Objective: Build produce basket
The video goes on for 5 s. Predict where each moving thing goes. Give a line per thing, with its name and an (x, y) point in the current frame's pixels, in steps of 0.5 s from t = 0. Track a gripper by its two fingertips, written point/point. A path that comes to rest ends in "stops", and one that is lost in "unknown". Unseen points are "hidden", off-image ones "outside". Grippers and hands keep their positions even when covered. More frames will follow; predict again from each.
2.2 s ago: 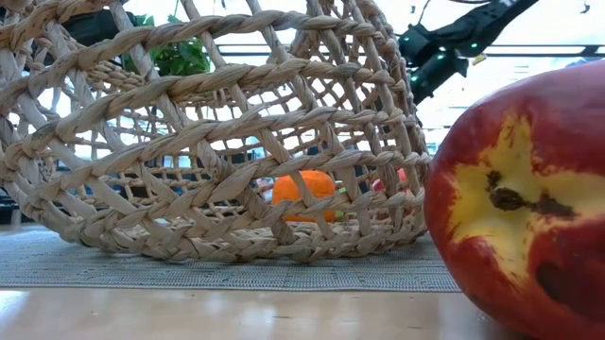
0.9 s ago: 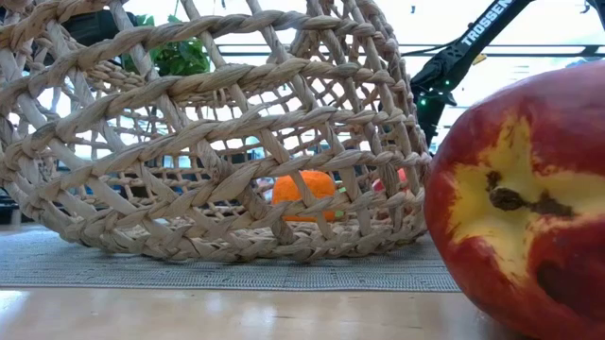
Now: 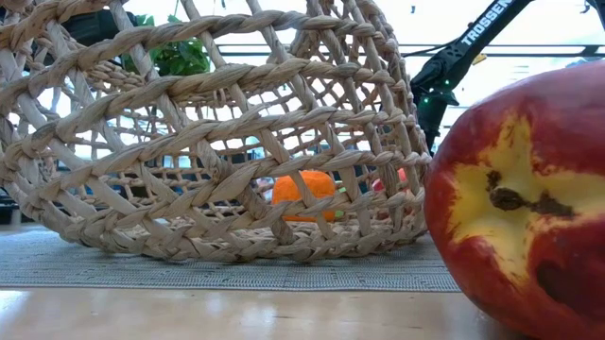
black robot gripper: (391, 190)/(418, 193) (391, 186)/(412, 189) (380, 176)/(404, 180) (369, 166)/(396, 172) (362, 173)/(392, 178) (360, 182)/(390, 186) (359, 183)/(388, 188) (360, 183)/(386, 188) (361, 183)/(383, 188) (360, 182)/(381, 187) (355, 158)/(377, 164)

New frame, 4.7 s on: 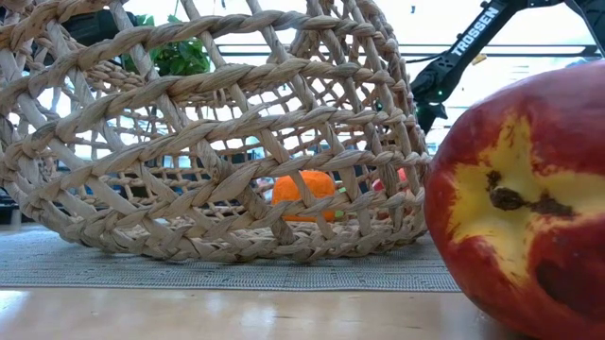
green pear: hidden hidden (352, 93) (342, 65) (326, 20) hidden hidden hidden (294, 0) hidden hidden
black robot gripper: (359, 181)/(380, 186) (351, 142)/(375, 149) (343, 103)/(370, 113) (330, 61)/(359, 70) (313, 17)/(344, 23) outside outside outside (274, 0)/(317, 0) outside outside

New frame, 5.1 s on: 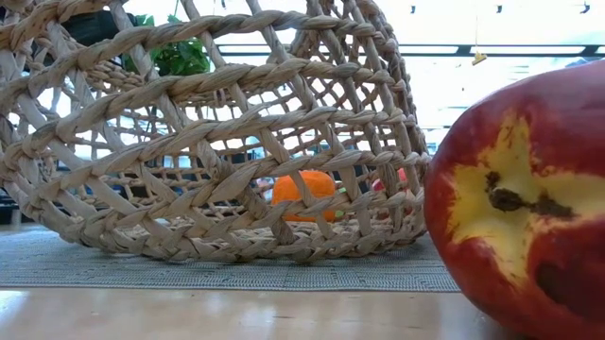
green pear: hidden hidden hidden hidden (226, 0) (219, 0) (195, 0) (176, 14) (185, 53) (196, 115) (175, 175)
black robot gripper: outside outside outside outside (222, 0)/(262, 0) (214, 0)/(255, 0) (192, 0)/(232, 0) (175, 3)/(214, 15) (180, 21)/(226, 45) (188, 32)/(248, 61) (184, 19)/(242, 59)

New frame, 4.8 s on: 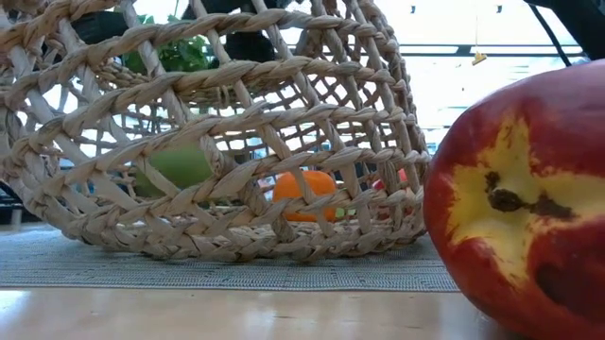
green pear: (177, 170) (172, 181) (170, 186) stops
black robot gripper: (184, 19)/(242, 59) outside (255, 0)/(286, 6) (282, 25)/(313, 33) (328, 66)/(358, 77) (375, 108)/(404, 121) (414, 151)/(451, 158) (429, 180)/(473, 183) (432, 192)/(475, 195) (440, 198)/(471, 200) (444, 201)/(470, 203)

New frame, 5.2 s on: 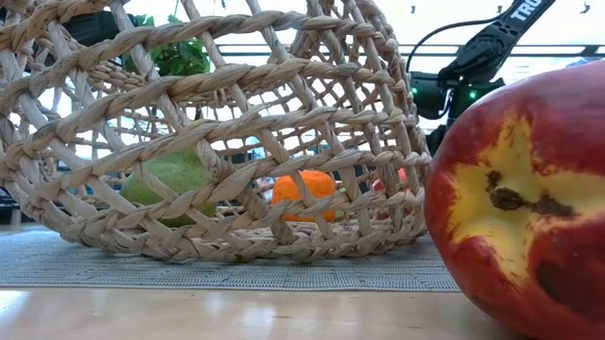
long green gourd: hidden hidden (344, 2) hidden hidden hidden hidden hidden hidden (236, 0) (231, 0)
black robot gripper: (444, 202)/(471, 204) (398, 153)/(421, 161) (337, 10)/(368, 21) outside outside outside outside outside outside (237, 0)/(277, 4) (233, 0)/(274, 4)

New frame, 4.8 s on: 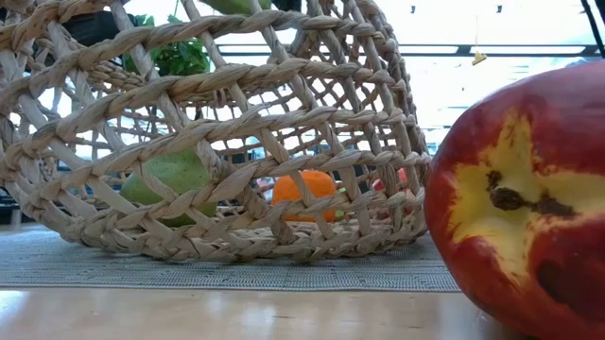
long green gourd: (233, 0) (229, 0) (226, 0) (219, 13) (196, 79) (173, 144) (178, 199) stops
black robot gripper: (234, 0)/(276, 4) (229, 0)/(270, 4) (224, 0)/(264, 5) (219, 1)/(258, 8) (215, 8)/(253, 20) (212, 15)/(247, 32) (205, 6)/(248, 11) (282, 17)/(314, 23) (321, 68)/(346, 77) (338, 115)/(365, 125) (328, 129)/(354, 137)

